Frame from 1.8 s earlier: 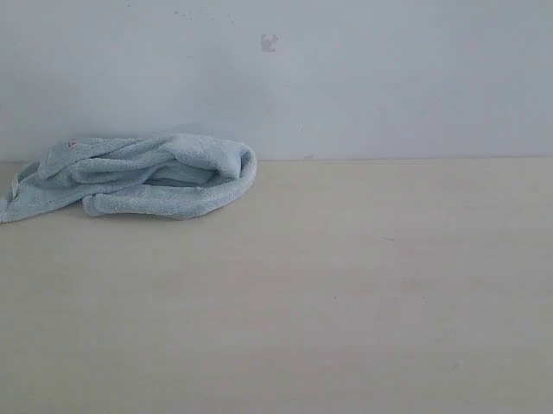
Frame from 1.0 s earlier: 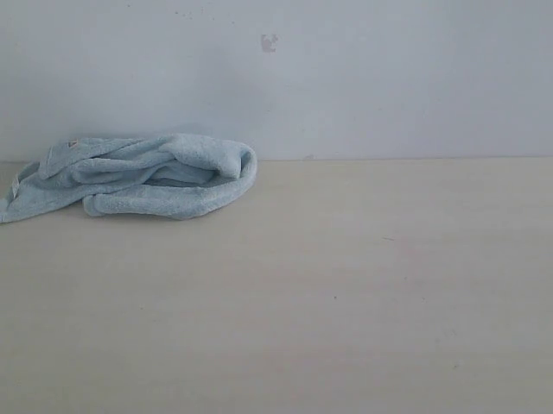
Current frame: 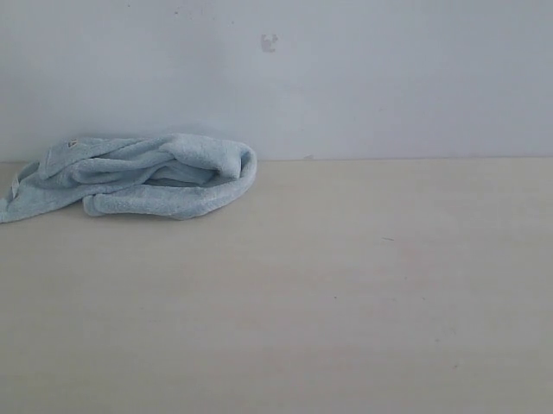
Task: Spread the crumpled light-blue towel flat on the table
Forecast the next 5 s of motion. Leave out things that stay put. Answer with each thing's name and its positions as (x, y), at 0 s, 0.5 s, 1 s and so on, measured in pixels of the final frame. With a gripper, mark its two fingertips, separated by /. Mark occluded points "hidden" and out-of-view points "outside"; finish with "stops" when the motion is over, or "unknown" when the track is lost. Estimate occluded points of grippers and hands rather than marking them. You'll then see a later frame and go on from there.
light-blue towel: (138, 176) (138, 176) (138, 176) (138, 176) (138, 176) (138, 176) (138, 176) (138, 176) (137, 176) (129, 141) (78, 191)
robot's left gripper: outside outside outside outside outside outside outside (90, 146)/(93, 147) (142, 207)/(152, 222) (111, 72)/(114, 74) outside
robot's right gripper: outside outside (354, 307)/(354, 307) (385, 188)/(385, 187) (467, 248)/(467, 248) (459, 282)/(459, 282) (405, 262)/(405, 262) (419, 270)/(420, 270) (410, 267)/(410, 266) (433, 286)/(433, 286) (359, 344)/(360, 343)

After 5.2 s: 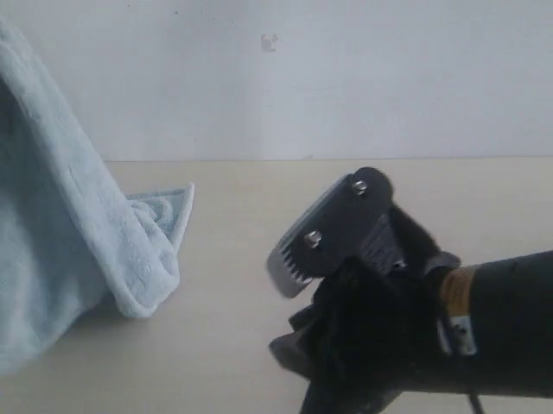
light-blue towel: (54, 223) (76, 290) (79, 290) (79, 290) (79, 290) (79, 290) (79, 290) (79, 290) (90, 287) (141, 275) (246, 298)
robot's right gripper: (280, 352)/(298, 329) (190, 305)/(210, 289) (178, 164)/(195, 163) (161, 214)/(195, 212) (157, 219)/(190, 216) (150, 230)/(181, 227) (154, 211)/(184, 207) (169, 217)/(198, 213) (177, 230)/(177, 230) (246, 111)/(247, 111) outside

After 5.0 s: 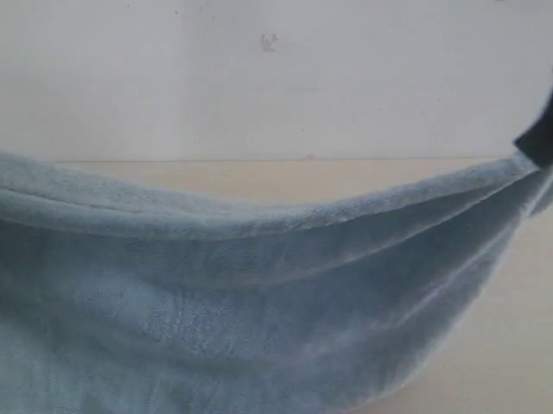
light-blue towel: (246, 298) (294, 292) (264, 52) (271, 203) (276, 325) (276, 329) (276, 335) stops
robot's left gripper: outside outside outside (6, 265)/(10, 267) (4, 320)/(8, 321) outside/(20, 328) (2, 280)/(60, 303) (34, 239)/(39, 241) (1, 258)/(53, 258) (10, 263)/(60, 265) (25, 265)/(44, 266)
robot's right gripper: outside outside outside outside outside (540, 347)/outside (513, 328)/outside (455, 266)/(474, 268) (403, 225)/(443, 227) (410, 237)/(442, 238) (409, 253)/(440, 254)

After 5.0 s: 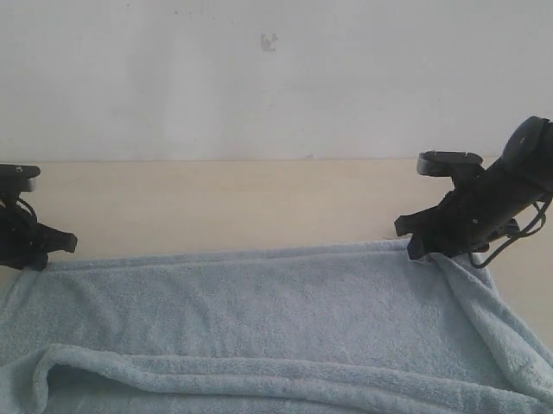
light-blue towel: (276, 335) (275, 320) (273, 305) (269, 246) (264, 176) (266, 216) (268, 283) (270, 321) (268, 298) (270, 304) (270, 304)
robot's left gripper: (25, 265)/(44, 266) (29, 267)/(34, 267) (7, 169)/(12, 169) (3, 178)/(9, 177) outside outside outside (17, 194)/(23, 193) (31, 181)/(36, 181) (5, 158)/(62, 166) (17, 221)/(21, 220)
robot's right gripper: (409, 253)/(440, 254) (431, 257)/(432, 257) (497, 193)/(497, 193) (542, 215)/(543, 215) outside outside outside (523, 228)/(523, 228) (507, 196)/(508, 196) (490, 185)/(532, 181) (540, 262)/(543, 262)

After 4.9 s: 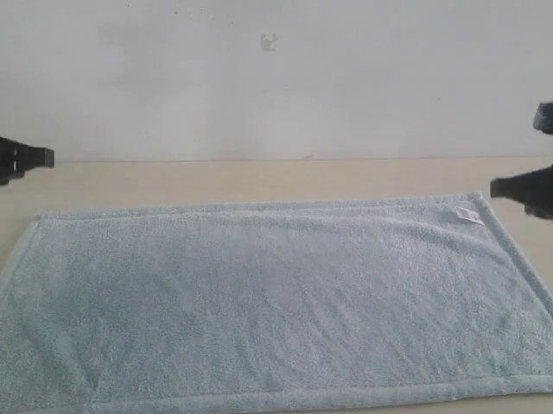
light-blue towel: (270, 304) (270, 304) (270, 304) (275, 308) (279, 312) (281, 312) (283, 313) (291, 313) (296, 312) stops
robot's left gripper: (16, 182)/(20, 182) (11, 312)/(14, 311) (56, 270)/(59, 269) (65, 266)/(68, 265) (74, 254)/(77, 252) (93, 261)/(95, 259) (86, 215)/(89, 214) (99, 189)/(101, 188) outside outside outside
robot's right gripper: (531, 216)/(540, 217) (551, 337)/(551, 337) (543, 341)/(544, 341) outside outside (526, 177)/(527, 177) (482, 224)/(483, 224) outside (493, 140)/(494, 140) (512, 207)/(513, 207) outside

